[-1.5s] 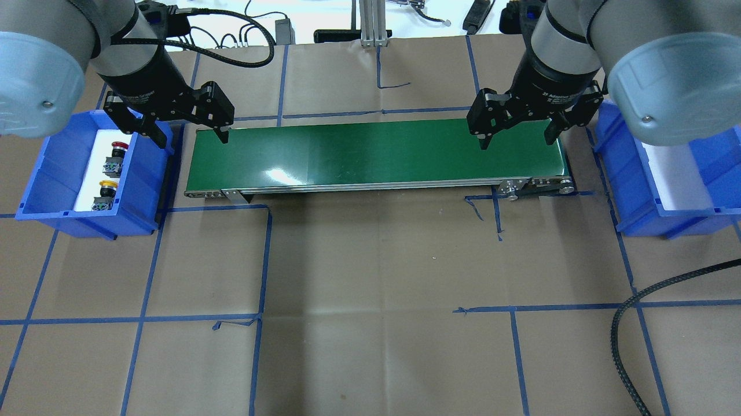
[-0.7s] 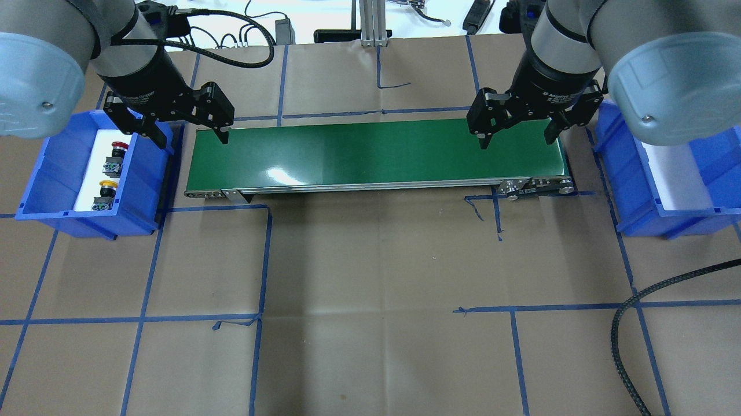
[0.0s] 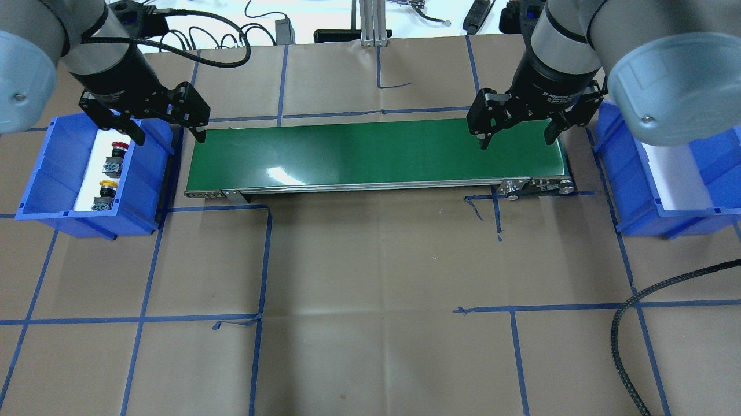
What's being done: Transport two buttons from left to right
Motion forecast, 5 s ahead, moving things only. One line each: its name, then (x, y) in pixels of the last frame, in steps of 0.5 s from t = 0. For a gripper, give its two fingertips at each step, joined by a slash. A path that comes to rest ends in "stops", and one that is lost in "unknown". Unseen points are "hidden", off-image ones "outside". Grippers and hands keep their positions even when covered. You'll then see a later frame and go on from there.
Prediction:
yellow-capped push button: (104, 195) (104, 195) (104, 195) (104, 195) (104, 195) (104, 195) (104, 195) (102, 194) (87, 183) (94, 169) (123, 151)
robot's left gripper: (146, 140)/(201, 137) (56, 142)/(110, 140) (7, 163)/(57, 160) (25, 165)/(69, 163) (54, 179)/(95, 178) (85, 203)/(123, 202) (88, 207)/(125, 206) (95, 203)/(121, 202) (90, 192)/(107, 192) (57, 169)/(76, 168) (50, 147)/(70, 145)

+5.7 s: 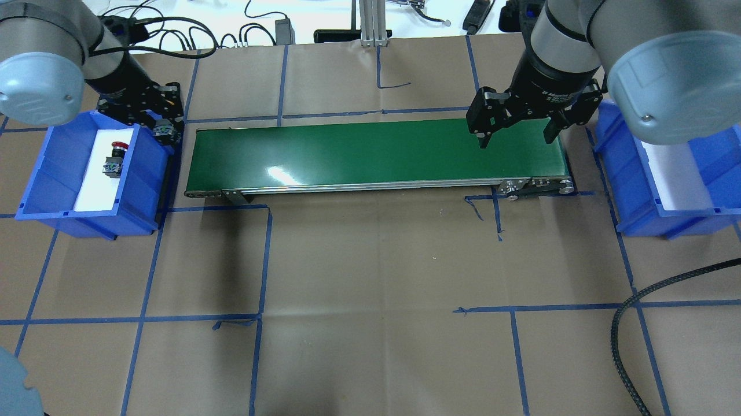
yellow-capped push button: (166, 126) (208, 141) (243, 152) (253, 152) (263, 152) (274, 151) (285, 151) (296, 151) (307, 150) (317, 150) (328, 149)
robot's left gripper: (159, 130)/(179, 126) (226, 143)/(245, 140) (234, 158)/(253, 155) (218, 145)/(258, 139) (185, 124)/(231, 117) (152, 110)/(200, 104) (84, 117)/(131, 114) (45, 139)/(91, 136) (64, 145)/(105, 143) (88, 155)/(125, 154) (97, 161)/(134, 160)

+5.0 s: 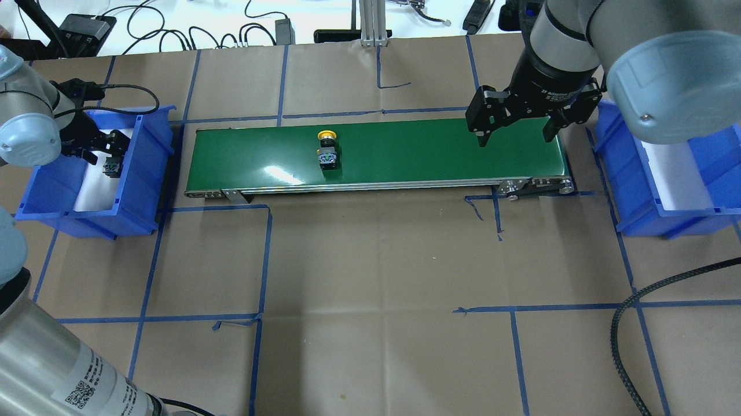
yellow-capped push button: (328, 149) (337, 149) (347, 149) (357, 148) (367, 147) (378, 147) (388, 147) (397, 146) (407, 146) (417, 146) (427, 144)
red-capped push button: (115, 159) (115, 159) (99, 150) (81, 139) (61, 141) (110, 127) (185, 129) (208, 136) (223, 145) (238, 153) (248, 153)
robot's left gripper: (97, 161)/(134, 160) (104, 164)/(133, 163) (102, 153)/(118, 153) (73, 144)/(90, 143) (51, 145)/(70, 143) (102, 131)/(122, 128) (181, 133)/(200, 128) (214, 152)/(232, 147) (217, 156)/(237, 151) (192, 140)/(235, 128) (176, 138)/(225, 128)
robot's right gripper: (483, 140)/(542, 137) (483, 141)/(542, 138) (483, 140)/(543, 136) (483, 139)/(543, 136) (483, 139)/(543, 136) (483, 141)/(543, 137) (478, 143)/(535, 139) (468, 128)/(520, 126) (464, 129)/(514, 127) (456, 127)/(505, 126) (453, 126)/(498, 127)

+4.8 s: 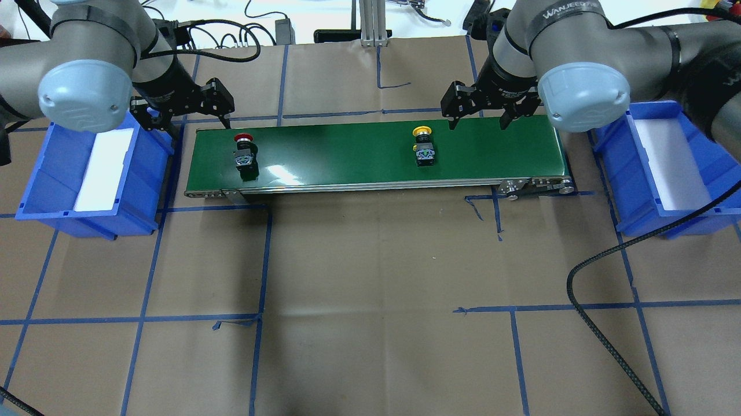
yellow-capped push button: (424, 144) (434, 144) (443, 144) (453, 144) (466, 142) (489, 132) (563, 107) (662, 117) (702, 151) (685, 176) (673, 188)
red-capped push button: (244, 153) (254, 153) (264, 151) (273, 151) (282, 151) (292, 150) (302, 150) (313, 150) (324, 149) (334, 149) (344, 148)
robot's left gripper: (180, 136)/(226, 125) (172, 146)/(225, 138) (162, 150)/(218, 143) stops
robot's right gripper: (453, 124)/(499, 125) (451, 129)/(495, 130) (449, 134)/(491, 135) (447, 143)/(488, 144) (448, 152)/(487, 152) (477, 142)/(495, 141) (550, 111)/(571, 110) (651, 120)/(673, 119) (691, 164)/(713, 162) (673, 187)/(693, 186) (660, 200)/(679, 198)

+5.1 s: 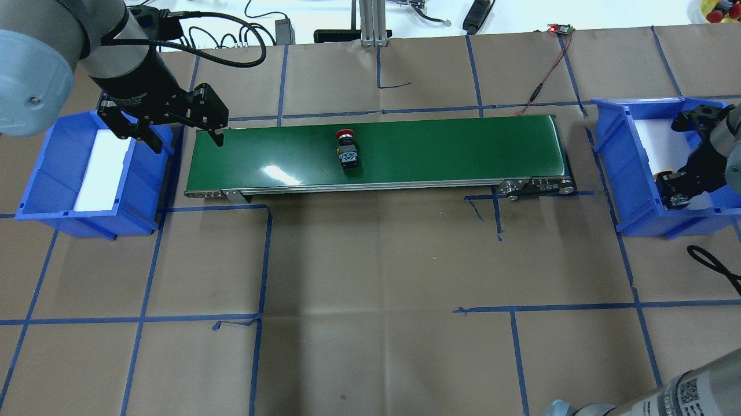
red-capped push button: (346, 148) (358, 148) (368, 147) (379, 147) (390, 146) (401, 146) (411, 146) (423, 145) (434, 145) (445, 144) (457, 143)
robot's right gripper: (659, 202)/(678, 200) (655, 198)/(692, 195) (674, 169)/(722, 163) (665, 114)/(719, 112) (581, 98)/(634, 99) (519, 101)/(572, 101) (504, 103)/(557, 102) (500, 108)/(552, 107) (487, 113)/(536, 115) (481, 120)/(528, 122) (470, 129)/(514, 132)

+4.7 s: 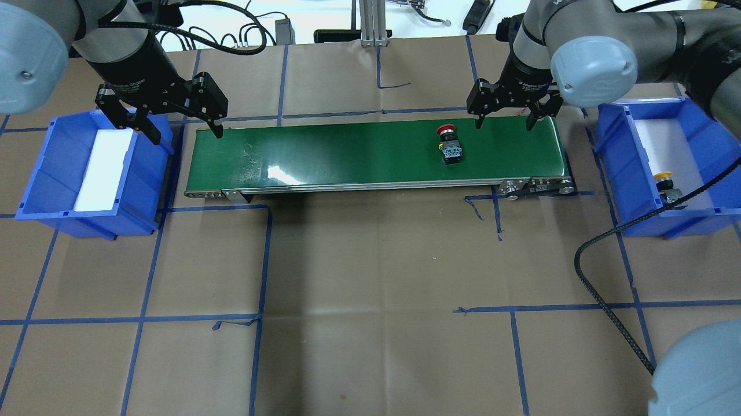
red-capped push button: (449, 143) (461, 143) (473, 143) (485, 141) (505, 133) (571, 108) (659, 100) (674, 119) (671, 139) (659, 149) (657, 150)
robot's right gripper: (479, 124)/(525, 126) (465, 132)/(508, 136) (460, 138)/(502, 141) (467, 150)/(493, 151) (488, 143)/(507, 143) (552, 116)/(573, 117) (647, 106)/(669, 105) (672, 130)/(692, 129) (659, 151)/(678, 151) (648, 160)/(665, 160) (641, 155)/(671, 155)

